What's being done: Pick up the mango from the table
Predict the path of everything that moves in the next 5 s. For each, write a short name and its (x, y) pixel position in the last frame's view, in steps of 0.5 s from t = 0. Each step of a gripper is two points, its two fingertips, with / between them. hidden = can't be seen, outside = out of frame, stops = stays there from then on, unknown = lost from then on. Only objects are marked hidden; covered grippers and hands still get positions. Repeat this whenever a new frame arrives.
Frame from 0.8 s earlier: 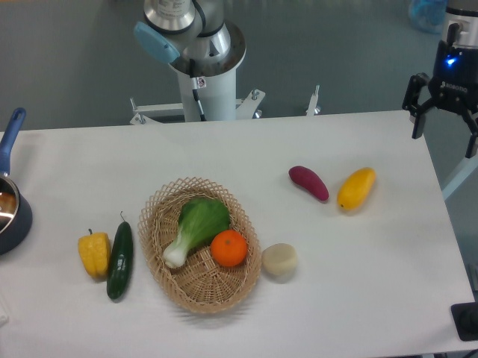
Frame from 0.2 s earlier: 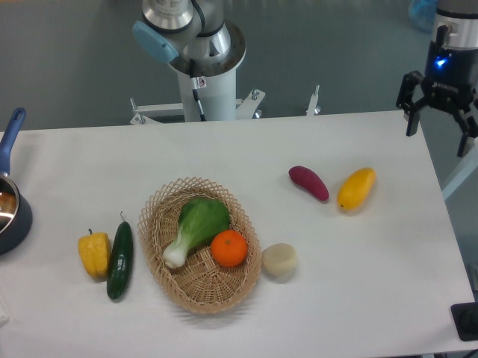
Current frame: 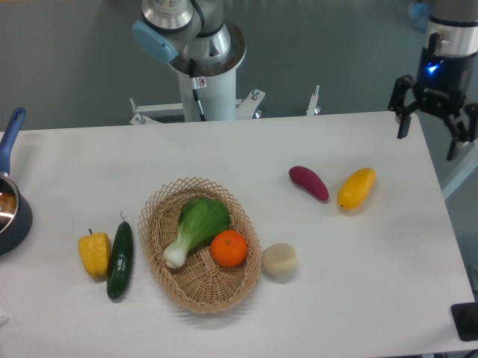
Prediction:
yellow mango: (356, 189) (356, 189) (356, 189) (356, 189) (356, 189) (356, 189) (353, 187) (350, 186) (359, 192) (357, 215) (332, 232)
gripper: (453, 153)/(408, 135) (422, 172)/(376, 155) (390, 202)/(351, 183) (401, 188)/(365, 170) (390, 182)/(359, 162) (378, 181)/(350, 158) (373, 183)/(345, 161) (364, 179)/(355, 172) (373, 180)/(370, 179) (374, 211)/(371, 209) (340, 228)/(336, 226)

